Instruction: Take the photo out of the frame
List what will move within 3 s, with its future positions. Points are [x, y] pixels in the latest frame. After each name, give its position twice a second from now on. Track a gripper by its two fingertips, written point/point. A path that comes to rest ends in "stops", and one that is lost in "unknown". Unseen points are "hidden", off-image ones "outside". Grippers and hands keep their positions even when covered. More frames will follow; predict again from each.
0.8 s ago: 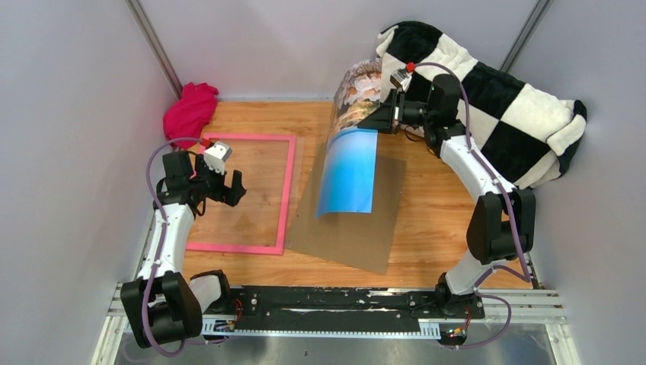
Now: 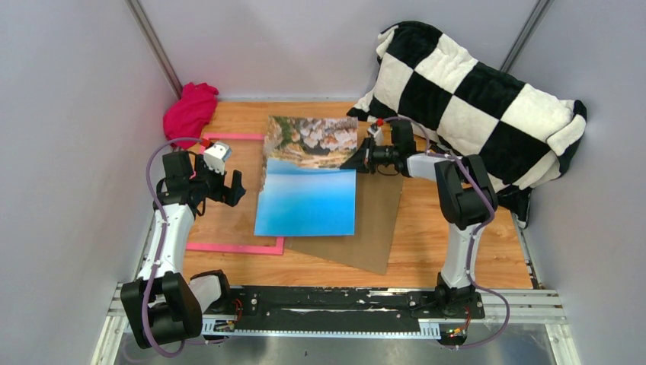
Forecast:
seascape photo print: [308, 175] [309, 191] [301, 194] stops
robot's right gripper: [340, 167]/[340, 167] [342, 183]/[342, 183] [332, 184]/[332, 184] [332, 185]/[340, 190] [352, 186]/[373, 182] [376, 176]/[399, 160] [399, 189]/[424, 166]

